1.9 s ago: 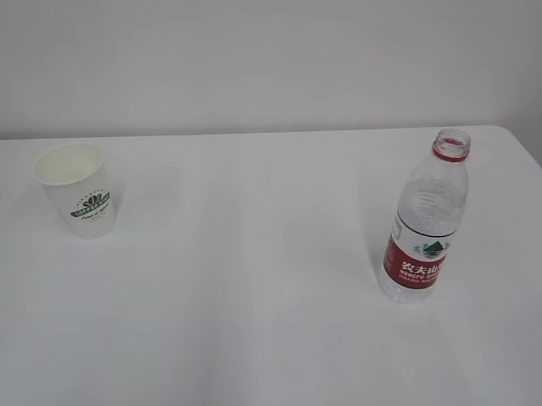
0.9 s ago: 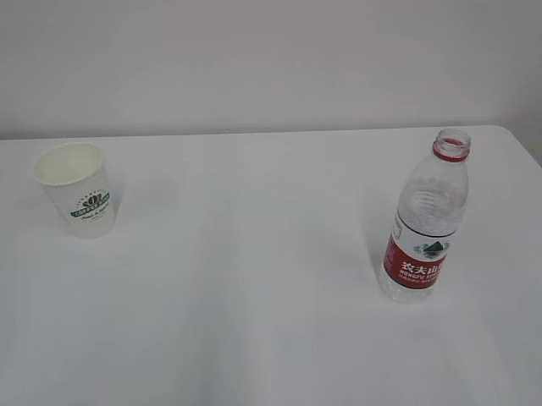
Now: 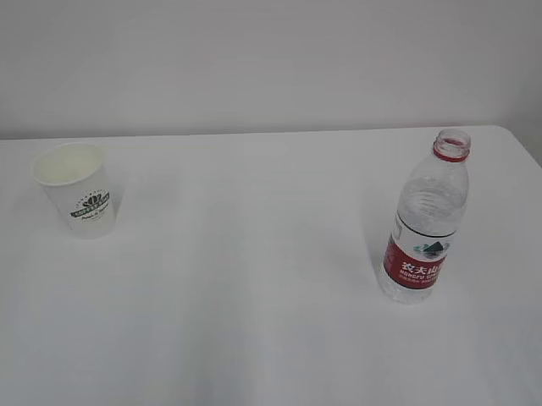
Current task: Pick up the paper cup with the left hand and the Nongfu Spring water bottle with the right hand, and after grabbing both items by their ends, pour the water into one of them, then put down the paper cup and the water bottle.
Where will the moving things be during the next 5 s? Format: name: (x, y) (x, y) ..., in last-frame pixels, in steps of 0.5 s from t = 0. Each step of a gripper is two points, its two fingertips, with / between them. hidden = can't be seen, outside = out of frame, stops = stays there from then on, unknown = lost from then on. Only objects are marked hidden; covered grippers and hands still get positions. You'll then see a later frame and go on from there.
robot's left gripper: outside outside outside outside outside outside outside outside outside outside/(30, 215) outside/(25, 265)
robot's right gripper: outside outside outside outside outside outside (526, 121)/outside (509, 153)/outside (501, 202)/outside (502, 207)/outside (492, 256)/outside

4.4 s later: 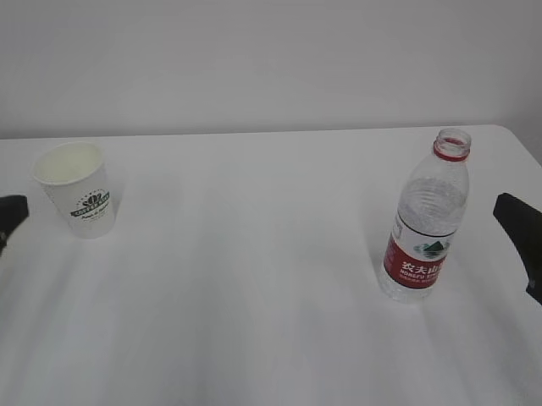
clear water bottle with red label: (425, 220) (425, 220) (425, 220) (425, 220) (425, 220) (425, 220) (425, 220) (425, 220) (425, 220) (422, 215) (417, 208)
robot's left gripper: outside/(18, 202) outside/(22, 264) outside/(26, 262) outside/(22, 242) outside/(29, 240) outside/(36, 254) outside/(36, 259) outside/(36, 259) outside/(35, 256) outside/(33, 250) outside/(33, 250)
robot's right gripper: (502, 207)/outside (494, 248)/outside (467, 260)/(518, 239) (445, 292)/(491, 268) (441, 294)/(486, 269) (447, 291)/(493, 266) (440, 321)/(483, 297) (422, 299)/(464, 277) (411, 275)/(453, 254) (403, 261)/(444, 241) (392, 249)/(432, 230)

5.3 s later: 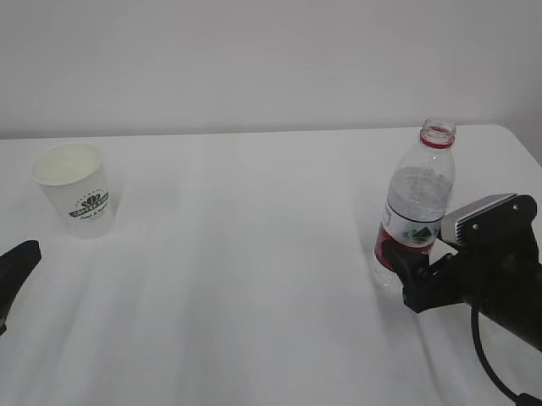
clear water bottle with red label: (415, 205) (415, 205) (415, 205) (415, 205) (416, 204) (417, 204) (417, 204) (417, 205) (421, 210) (431, 206) (439, 196)
robot's left gripper: outside/(33, 249) outside/(33, 249) outside/(35, 250) outside/(35, 250) outside/(36, 250) outside/(37, 248) outside/(37, 245) outside/(37, 245) outside/(37, 245) outside/(35, 247) outside/(41, 257)
robot's right gripper: (389, 250)/(432, 229) (382, 236)/(429, 217) (376, 235)/(421, 218) (374, 237)/(414, 221) (375, 234)/(410, 220) (376, 233)/(410, 220) (377, 233)/(409, 220) (375, 234)/(408, 220) (381, 242)/(413, 228) (387, 238)/(421, 222) (392, 228)/(427, 212)

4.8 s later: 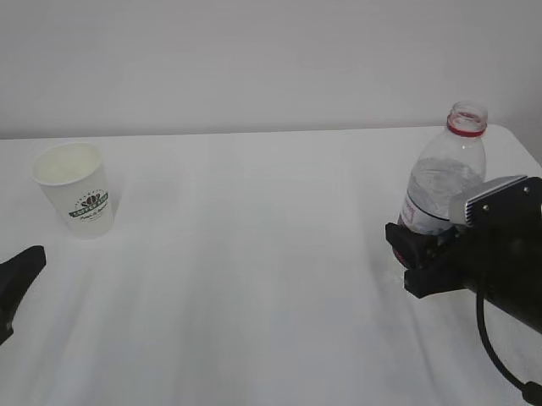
robot's left gripper: outside/(38, 254) outside/(45, 275) outside/(46, 301) outside/(23, 263) (25, 256)/(64, 259) (37, 242)/(74, 246) (38, 216)/(79, 221) (40, 198)/(81, 201) (58, 232)/(95, 236) (62, 217)/(99, 222) (80, 199)/(117, 205)

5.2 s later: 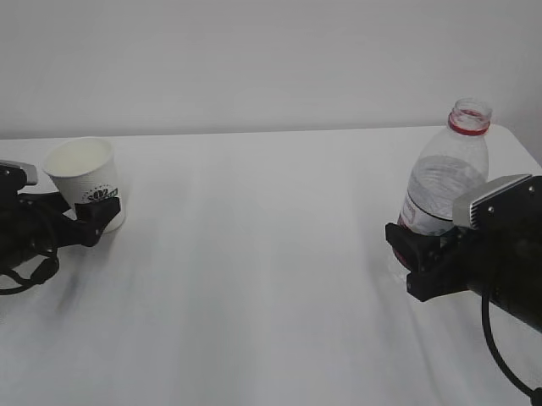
white paper cup with green logo: (88, 184) (88, 185) (99, 189) (103, 195) (111, 206) (124, 218) (137, 231) (187, 259) (229, 281) (251, 291) (253, 290)
clear water bottle with red label: (439, 195) (439, 195) (439, 195) (439, 195) (438, 196) (437, 196) (436, 197) (433, 199) (425, 206) (414, 210) (401, 202)
robot's left gripper: (79, 199)/(116, 205) (82, 203)/(115, 208) (91, 205)/(121, 212) (99, 212)/(128, 223) (110, 214)/(136, 231) (126, 221)/(147, 243) (139, 244)/(153, 272) (187, 268)/(196, 307) (227, 289)/(234, 336) (248, 298)/(256, 350) (250, 296)/(258, 347)
robot's right gripper: (392, 231)/(427, 214) (392, 231)/(426, 214) (392, 231)/(426, 214) (392, 231)/(426, 214) (392, 231)/(426, 214) (391, 232)/(425, 214) (389, 233)/(424, 215) (386, 235)/(420, 216) (379, 241)/(411, 220) (370, 248)/(401, 225) (360, 240)/(389, 214)

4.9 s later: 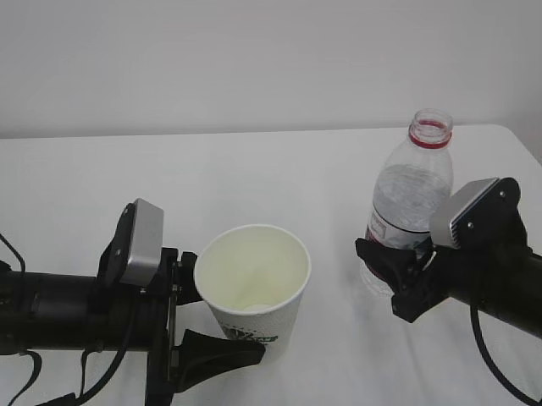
white paper cup with green logo: (253, 290) (253, 289) (253, 289) (253, 289) (255, 297) (260, 302) (263, 303) (263, 304) (263, 299) (262, 293) (262, 290)
clear water bottle with red label: (406, 206) (385, 190) (365, 177) (368, 145) (364, 149) (352, 151) (341, 152) (337, 156) (337, 154) (337, 151) (338, 150)
robot's left gripper: (250, 296)/(258, 348) (250, 296)/(258, 347) (249, 295)/(258, 346) (249, 295)/(258, 346) (251, 304)/(257, 357) (260, 312)/(266, 368) (259, 307)/(267, 361) (260, 308)/(267, 363) (260, 309)/(267, 364) (260, 288)/(267, 345) (261, 292)/(267, 350)
robot's right gripper: (362, 245)/(391, 219) (346, 232)/(372, 203) (331, 219)/(355, 188) (336, 188)/(361, 152) (336, 195)/(358, 155) (332, 184)/(353, 143) (316, 195)/(333, 152) (320, 191)/(336, 146) (319, 179)/(336, 134) (318, 175)/(334, 129) (319, 167)/(334, 120)

